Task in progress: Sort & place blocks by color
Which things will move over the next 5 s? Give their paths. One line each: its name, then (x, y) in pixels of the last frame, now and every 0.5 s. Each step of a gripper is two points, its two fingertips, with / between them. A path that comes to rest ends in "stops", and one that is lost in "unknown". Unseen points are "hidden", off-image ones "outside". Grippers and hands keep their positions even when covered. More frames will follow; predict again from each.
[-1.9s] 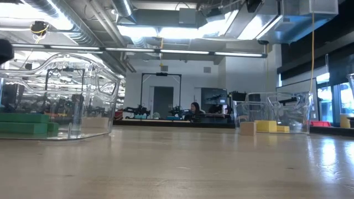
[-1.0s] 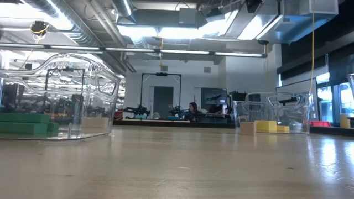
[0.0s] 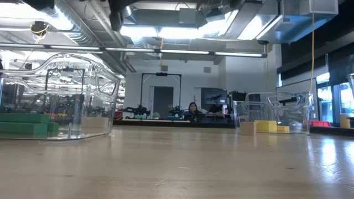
yellow block: hidden hidden hidden hidden hidden hidden (248, 7) (254, 22) (262, 46) (271, 71) (279, 108)
robot's right gripper: outside outside outside outside outside outside (240, 7)/(240, 13) (240, 1)/(240, 9) (240, 7)/(241, 15) (263, 72)/(269, 73) (272, 115)/(280, 116)

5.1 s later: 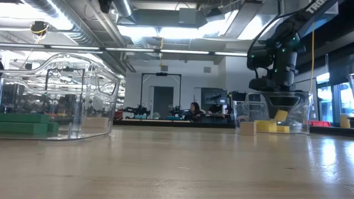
yellow block: (281, 116) (281, 123) (281, 127) stops
robot's left gripper: outside outside outside outside outside outside (136, 31)/(139, 24) (107, 96)/(100, 97) (104, 113)/(96, 114) (99, 124)/(91, 124) (97, 125)/(93, 125)
robot's right gripper: (272, 117)/(279, 119) (272, 122)/(281, 124) (266, 99)/(277, 103) outside/(232, 14) outside/(228, 1) outside outside outside outside/(228, 1) stops

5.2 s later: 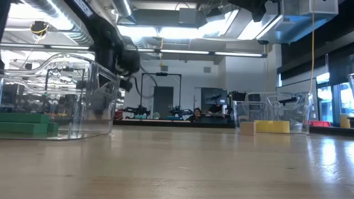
tan wooden block: (98, 114) (133, 41) (143, 10) (146, 2) (173, 2) (205, 4) (204, 4) (219, 5) (241, 5) (256, 4) hidden
robot's left gripper: (102, 117)/(99, 117) (147, 39)/(149, 34) (149, 3)/outside outside (188, 0)/outside outside outside (197, 7)/outside outside outside outside
robot's right gripper: outside/(228, 2) outside/(228, 2) outside/(228, 2) outside/(228, 2) outside/(215, 1) outside/(199, 3) outside outside outside outside outside

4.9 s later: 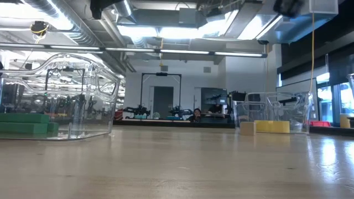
clear plastic bin: (351, 90) (351, 90) (351, 90) (351, 90) (351, 91) (348, 97) stops
robot's right gripper: outside outside outside outside outside outside outside outside outside/(229, 3) outside/(229, 2) outside/(231, 12)

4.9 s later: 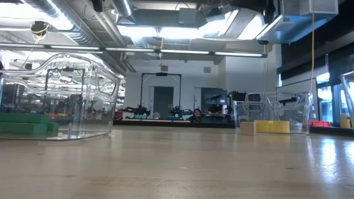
tan wooden cube: (248, 128) (248, 128) (248, 128) (248, 128) (232, 127) (193, 124) (153, 121) (100, 124) (89, 124) stops
robot's right gripper: outside/(229, 5) (232, 42)/(244, 51) (239, 78)/(255, 85) (243, 108)/(262, 113) (238, 122)/(257, 128) (239, 126)/(258, 129) (250, 106)/(250, 106) (249, 82)/(249, 82) (259, 61)/(259, 61) outside outside

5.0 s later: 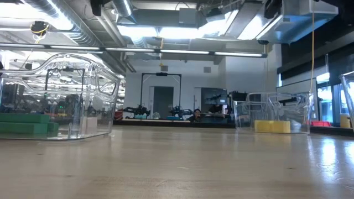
robot's left gripper: outside outside outside outside outside (134, 4)/outside (89, 83)/(95, 83) (88, 105)/(96, 107) (87, 117)/(96, 119) (84, 125)/(92, 127) (85, 125)/(92, 127)
robot's right gripper: outside outside outside/(231, 1) outside/(230, 0) outside/(230, 0) outside/(230, 0) outside/(231, 3) stops

